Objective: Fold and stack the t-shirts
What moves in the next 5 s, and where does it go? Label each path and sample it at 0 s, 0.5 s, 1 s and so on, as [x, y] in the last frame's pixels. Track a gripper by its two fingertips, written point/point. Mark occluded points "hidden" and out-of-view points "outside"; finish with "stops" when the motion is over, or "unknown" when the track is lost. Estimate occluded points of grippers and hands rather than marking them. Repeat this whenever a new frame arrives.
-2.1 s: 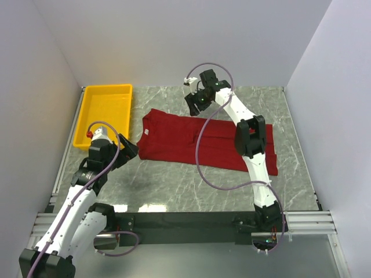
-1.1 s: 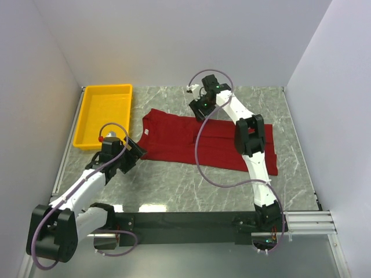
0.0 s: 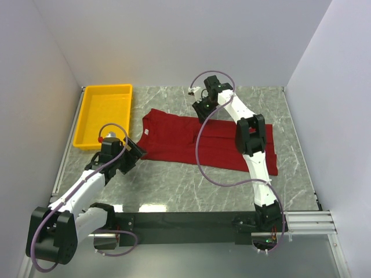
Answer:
red t-shirt: [207, 142] [207, 141] [211, 138] [221, 132] [228, 130] [228, 130] [228, 130] [227, 130] [221, 132] [209, 137] [204, 138]
robot's left gripper: [136, 164]/[146, 152] [136, 164]/[146, 152] [136, 163]/[146, 151] [136, 164]/[146, 152] [154, 151]/[165, 140] [197, 150]/[203, 140] [206, 142]/[208, 134] [207, 141]/[207, 140] [196, 142]/[196, 142] [177, 140]/[177, 140] [164, 145]/[171, 141]
robot's right gripper: [200, 123]/[203, 119] [202, 121]/[202, 121] [206, 116]/[206, 116] [224, 107]/[224, 107] [232, 111]/[243, 108] [246, 127]/[258, 121] [253, 133]/[265, 128] [254, 132]/[266, 128] [254, 132]/[266, 128] [253, 134]/[265, 129] [252, 143]/[263, 136]

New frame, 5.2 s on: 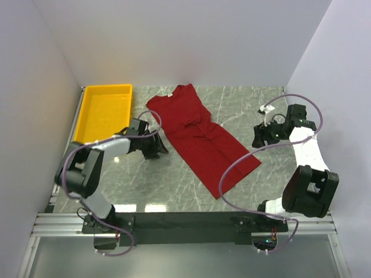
red t-shirt: [202, 139] [202, 139] [202, 139] [202, 139] [202, 139] [202, 139] [202, 139] [202, 139] [202, 140] [207, 149] [207, 149]
robot's left gripper: [160, 157]/[168, 152] [178, 175]/[185, 169] [195, 184]/[202, 175] [203, 193]/[208, 185] [214, 200]/[219, 193] [220, 200]/[222, 197] [215, 203]/[220, 197] [214, 201]/[219, 195] [215, 195]/[215, 195] [223, 212]/[223, 212] [217, 215]/[225, 207]
robot's right gripper: [252, 145]/[261, 138] [251, 158]/[261, 154] [251, 162]/[261, 159] [252, 161]/[262, 158] [253, 157]/[263, 154] [256, 157]/[265, 154] [256, 158]/[266, 155] [256, 158]/[266, 155] [256, 158]/[265, 155] [255, 163]/[264, 160] [259, 171]/[268, 167]

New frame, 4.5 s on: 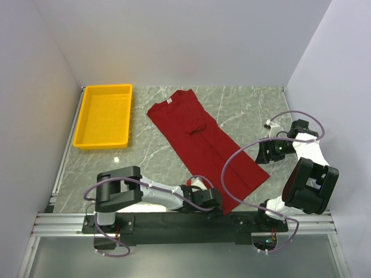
red t-shirt: [207, 149] [207, 149] [207, 149] [207, 149] [207, 149] [207, 149] [207, 149] [202, 146] [196, 144] stops
robot's left gripper: [223, 212]/[223, 212] [219, 215]/[226, 207] [174, 171]/[183, 160] [143, 124]/[152, 116] [145, 120]/[153, 114] [148, 116]/[154, 112] [151, 112]/[151, 112] [144, 105]/[144, 105] [140, 103]/[145, 100] [140, 84]/[148, 80] [179, 167]/[186, 165]
robot's right gripper: [255, 162]/[265, 159] [259, 171]/[268, 167] [258, 163]/[266, 159] [253, 153]/[261, 148] [250, 147]/[258, 142] [248, 143]/[256, 139] [248, 143]/[256, 139] [248, 142]/[256, 139] [249, 145]/[257, 140] [249, 163]/[252, 151] [256, 179]/[253, 165]

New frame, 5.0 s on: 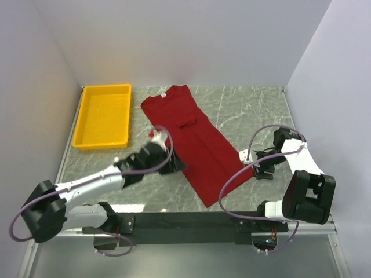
robot's left gripper: [179, 168]/[186, 165] [198, 197]/[205, 191] [206, 206]/[213, 199] [209, 211]/[216, 204] [208, 211]/[215, 204] [207, 210]/[214, 204] [207, 209]/[213, 203] [209, 204]/[209, 204] [209, 203]/[209, 203] [208, 203]/[208, 203] [206, 202]/[206, 202]
robot's right gripper: [256, 179]/[253, 165] [257, 185]/[253, 172] [256, 184]/[252, 170] [255, 185]/[252, 172] [255, 185]/[252, 171] [255, 185]/[252, 171] [255, 185]/[252, 171] [255, 185]/[252, 171] [253, 189]/[248, 175] [250, 184]/[245, 173] [246, 177]/[245, 176]

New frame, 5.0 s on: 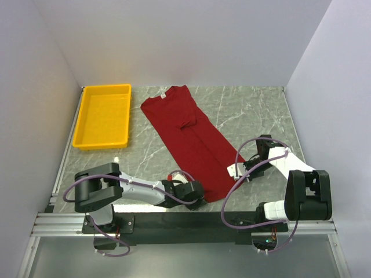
red t-shirt: [195, 142] [193, 140] [189, 133] [187, 131] [185, 128] [184, 126] stops
robot's left gripper: [206, 201]/[206, 201] [206, 195]/[206, 195] [199, 175]/[199, 175] [188, 154]/[188, 154] [174, 141]/[174, 141] [172, 141]/[172, 141] [170, 140]/[170, 140] [166, 138]/[168, 131] [157, 128]/[163, 119] [172, 168]/[180, 159] [177, 170]/[182, 160]
robot's right gripper: [246, 176]/[245, 176] [243, 168]/[243, 167] [236, 149]/[236, 148] [218, 129]/[218, 128] [209, 118]/[209, 117] [206, 116]/[206, 115] [204, 115]/[204, 115] [199, 110]/[203, 101] [202, 115]/[206, 107] [223, 148]/[221, 136] [222, 142]/[220, 131]

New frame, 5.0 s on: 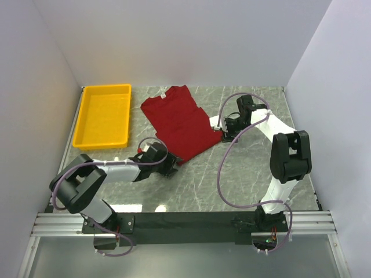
red t-shirt: [183, 125] [183, 125] [182, 124] [182, 124] [186, 130] [190, 137] [195, 147] [197, 142] [196, 138] stops
robot's left gripper: [177, 169]/[182, 159] [179, 164]/[180, 161] [180, 162]/[180, 162] [181, 161]/[181, 161] [181, 161]/[181, 161] [187, 173]/[187, 173] [188, 186]/[188, 185] [177, 150]/[177, 149] [171, 135]/[171, 135] [168, 134]/[168, 134] [166, 135]/[166, 135]
robot's right gripper: [222, 142]/[220, 131] [223, 143]/[220, 131] [225, 147]/[221, 136] [221, 144]/[217, 136] [219, 139]/[219, 139] [229, 153]/[229, 153] [236, 162]/[236, 162] [227, 130]/[227, 130] [220, 115]/[220, 115] [214, 113]/[214, 113] [209, 112]/[209, 112]

